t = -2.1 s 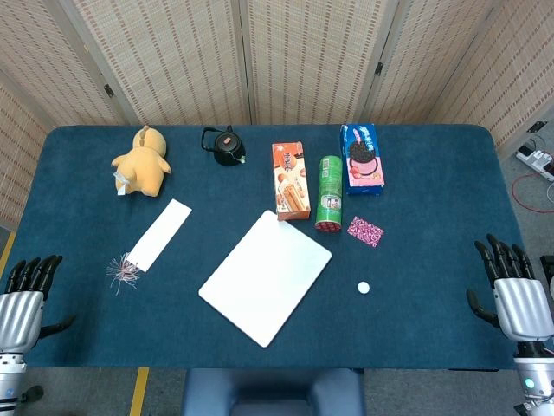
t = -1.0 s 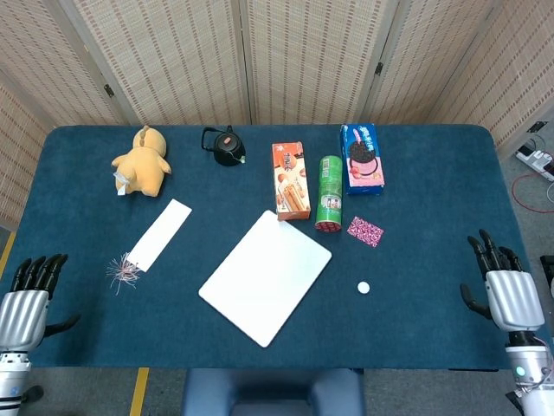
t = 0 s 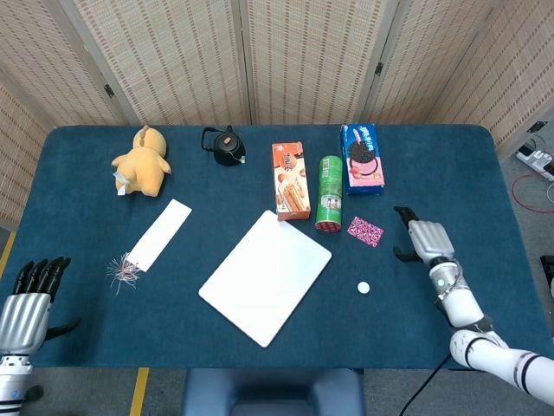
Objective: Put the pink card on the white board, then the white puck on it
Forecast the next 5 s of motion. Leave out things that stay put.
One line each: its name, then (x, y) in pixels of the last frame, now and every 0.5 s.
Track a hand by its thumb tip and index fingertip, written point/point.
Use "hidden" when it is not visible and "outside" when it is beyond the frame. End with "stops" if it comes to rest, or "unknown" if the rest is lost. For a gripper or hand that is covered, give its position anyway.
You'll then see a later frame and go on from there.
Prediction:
left robot hand: (80, 319)/(70, 258) (80, 320)/(70, 260) (80, 322)/(69, 261) (78, 324)/(67, 263) (76, 323)/(65, 263) (76, 324)/(64, 265) (74, 325)/(62, 266) (72, 326)/(59, 268) stops
right robot hand: (394, 248)/(395, 208) (374, 246)/(375, 212) (355, 238)/(363, 215) (349, 237)/(359, 216) (338, 247)/(347, 224) (348, 243)/(356, 219) (351, 244)/(359, 220) (347, 249)/(355, 223) (348, 251)/(355, 224) (352, 251)/(357, 223) (352, 251)/(358, 222)

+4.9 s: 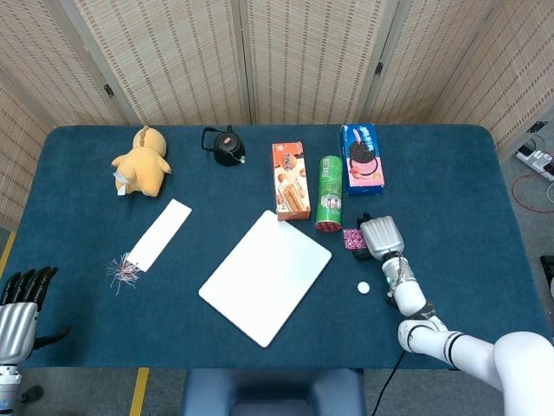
pink patterned card: (360, 238) (361, 240) (359, 242) (336, 253) (304, 266) (291, 270) stops
left robot hand: (70, 327)/(57, 268) (71, 327)/(58, 268) (70, 327)/(57, 269) (72, 326)/(58, 267) (65, 328)/(50, 269) (63, 329)/(46, 271) (72, 326)/(59, 266) (78, 324)/(65, 265) (74, 326)/(61, 266) stops
right robot hand: (352, 250)/(357, 222) (353, 251)/(359, 224) (353, 255)/(357, 226) (332, 265)/(335, 237) (296, 281)/(290, 248) (284, 284)/(270, 243) (330, 288)/(323, 252) (361, 293)/(361, 264) (365, 300)/(364, 271) (362, 298)/(363, 272) (360, 296)/(361, 272)

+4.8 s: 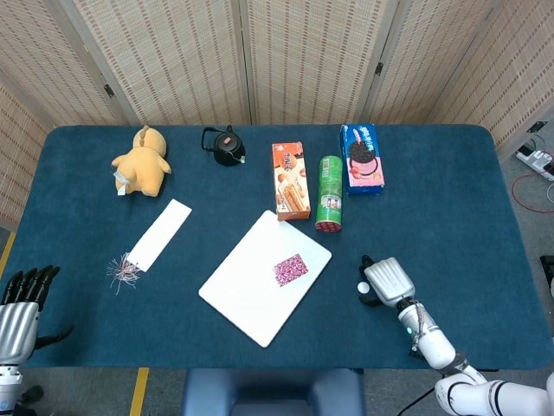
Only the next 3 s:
small white puck: (364, 288) (364, 288) (334, 283) (308, 277) (294, 270) stops
right robot hand: (360, 296)/(362, 272) (359, 295)/(360, 273) (332, 292)/(328, 268) (306, 287)/(300, 261) (292, 279)/(287, 254) (298, 270)/(287, 236) (350, 262)/(342, 217)

